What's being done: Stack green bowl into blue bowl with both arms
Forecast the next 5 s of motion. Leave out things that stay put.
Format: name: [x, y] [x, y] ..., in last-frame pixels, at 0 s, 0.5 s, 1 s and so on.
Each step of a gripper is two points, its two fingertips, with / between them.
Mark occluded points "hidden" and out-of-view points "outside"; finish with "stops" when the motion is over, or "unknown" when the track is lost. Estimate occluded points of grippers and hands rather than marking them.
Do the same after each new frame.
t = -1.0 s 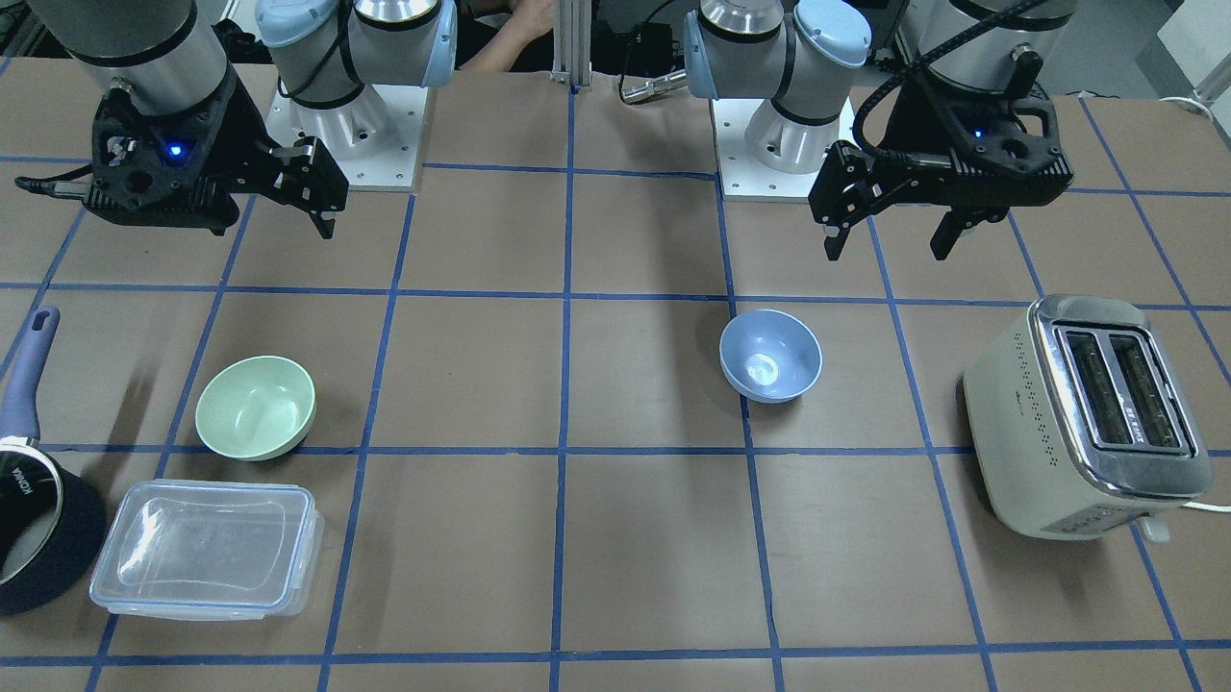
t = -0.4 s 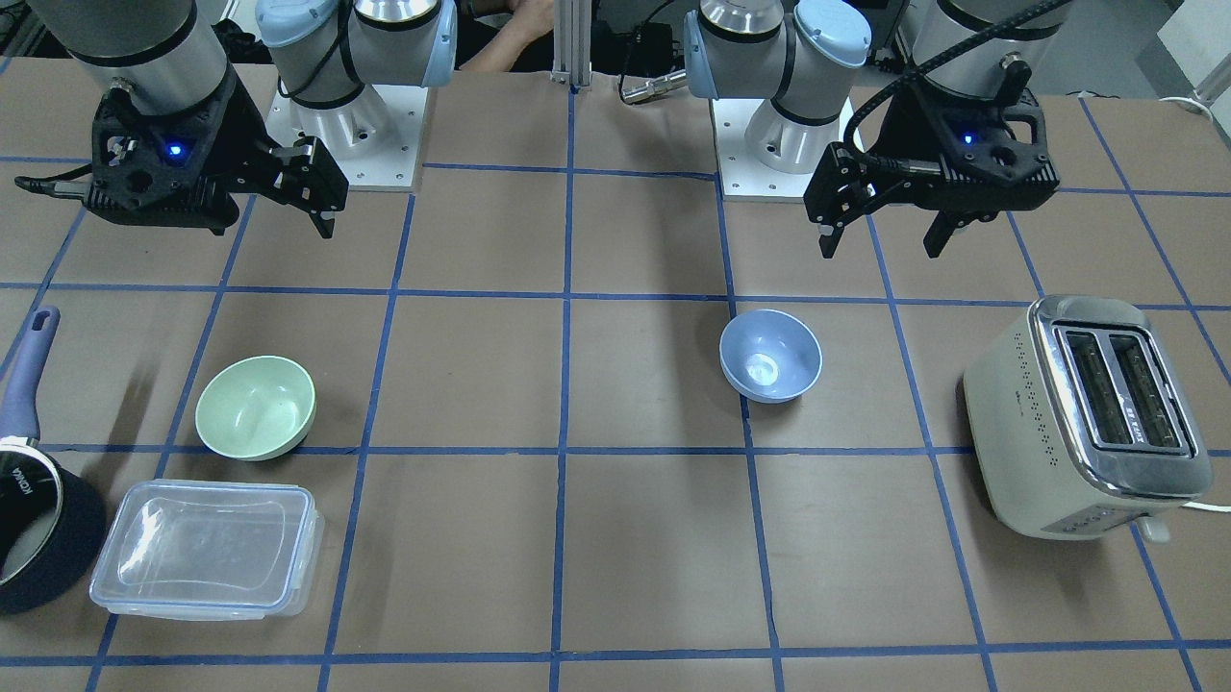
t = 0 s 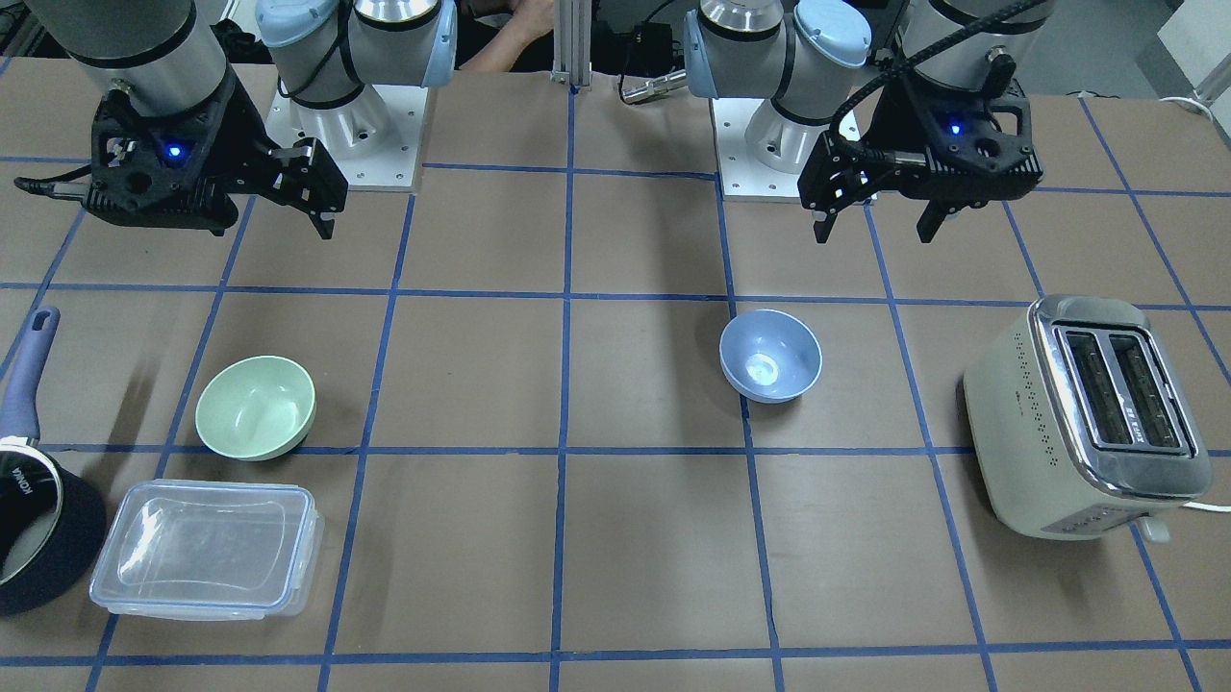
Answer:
blue bowl: [771, 356] [771, 356] [771, 356] [771, 356] [767, 357] [698, 376] [629, 395] [574, 412] [560, 425] [546, 437] [542, 440]
green bowl: [256, 408] [256, 408] [256, 408] [256, 408] [256, 407] [253, 405] [250, 403] [250, 400] [257, 395] [263, 390] [383, 386]
robot's left gripper: [914, 238]/[820, 239] [880, 266]/[795, 266] [794, 339]/[721, 340] [748, 357]/[686, 356] [745, 361]/[698, 361] [710, 377]/[707, 377] [591, 391]/[587, 391] [516, 421]/[512, 421] [511, 437]/[496, 436] [594, 442]/[525, 437] [755, 399]/[663, 393]
robot's right gripper: [327, 232]/[229, 229] [328, 229]/[232, 226] [260, 262]/[166, 258] [206, 363]/[128, 349] [230, 397]/[163, 381] [247, 415]/[190, 401] [229, 407]/[221, 405] [206, 391]/[202, 390] [176, 388]/[171, 388] [203, 388]/[199, 388] [339, 386]/[334, 386]

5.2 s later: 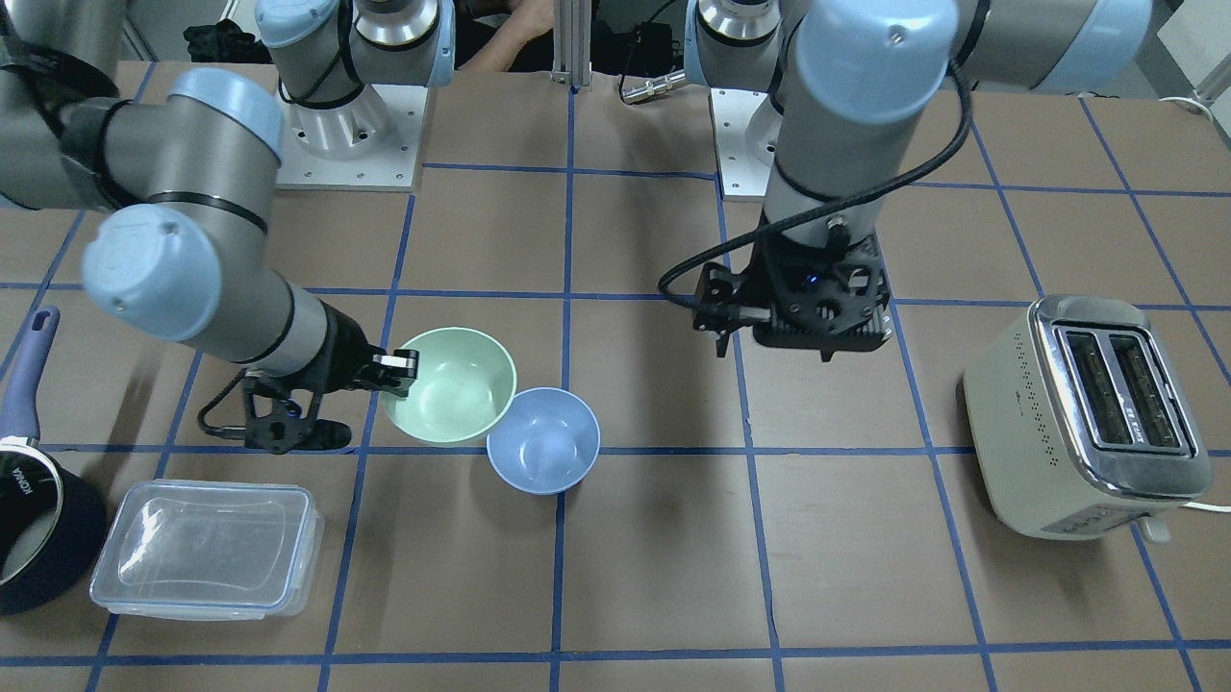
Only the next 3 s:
green bowl: [450, 384] [487, 403] [523, 422] [542, 432] stops
robot's left gripper: [816, 354]/[722, 351] [909, 243]/[809, 243] [918, 250]/[821, 248] [935, 262]/[836, 255] stops
robot's right gripper: [405, 386]/[400, 386] [496, 397]/[492, 397] [501, 411]/[496, 412] [504, 411]/[451, 414] [400, 340]/[316, 338] [359, 246]/[268, 244] [340, 224]/[245, 223]

